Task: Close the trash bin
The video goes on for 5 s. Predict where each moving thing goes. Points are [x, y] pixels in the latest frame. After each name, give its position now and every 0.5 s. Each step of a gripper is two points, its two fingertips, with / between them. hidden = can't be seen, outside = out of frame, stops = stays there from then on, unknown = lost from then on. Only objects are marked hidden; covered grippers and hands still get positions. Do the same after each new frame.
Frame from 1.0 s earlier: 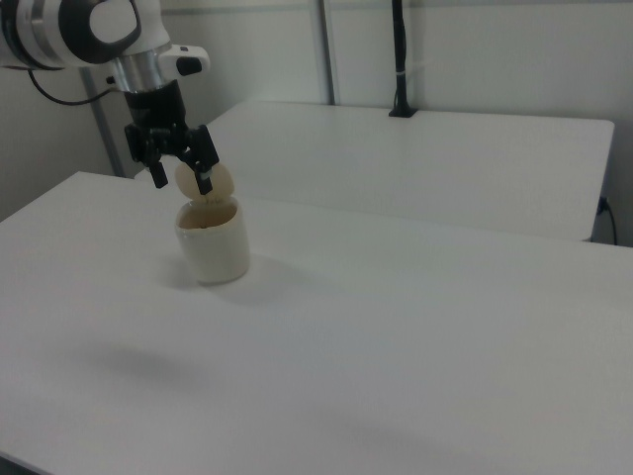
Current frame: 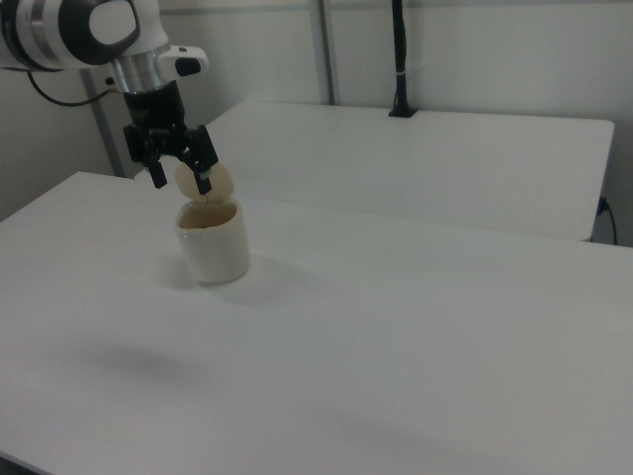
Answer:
cream trash bin lid: [205, 181] [205, 181] [205, 181] [205, 181] [205, 181] [205, 181] [205, 181] [205, 181] [206, 190] [207, 201] [208, 213]
gripper: [205, 192]/[165, 187] [207, 194]/[166, 188] [208, 194]/[167, 189] [209, 198]/[170, 193] [195, 206]/[190, 206] [211, 183]/[211, 183] [213, 144]/[213, 144] [202, 140]/[201, 140] [200, 170]/[199, 170] [201, 198]/[200, 198] [212, 216]/[212, 216]

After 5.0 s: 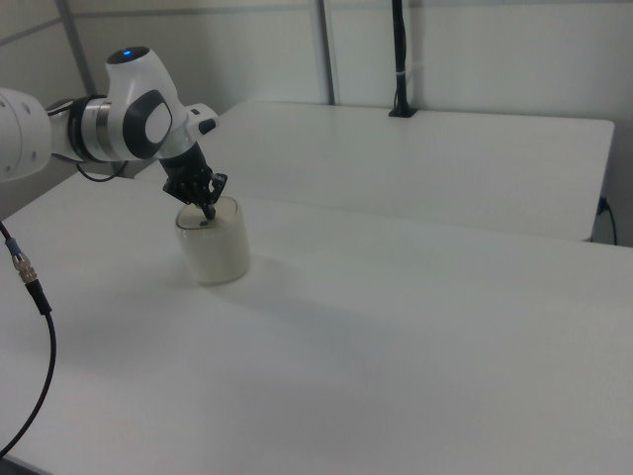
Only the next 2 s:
gripper: [212, 216]/[212, 216] [212, 217]/[212, 217] [204, 212]/[203, 212] [207, 191]/[206, 191] [216, 197]/[202, 195]

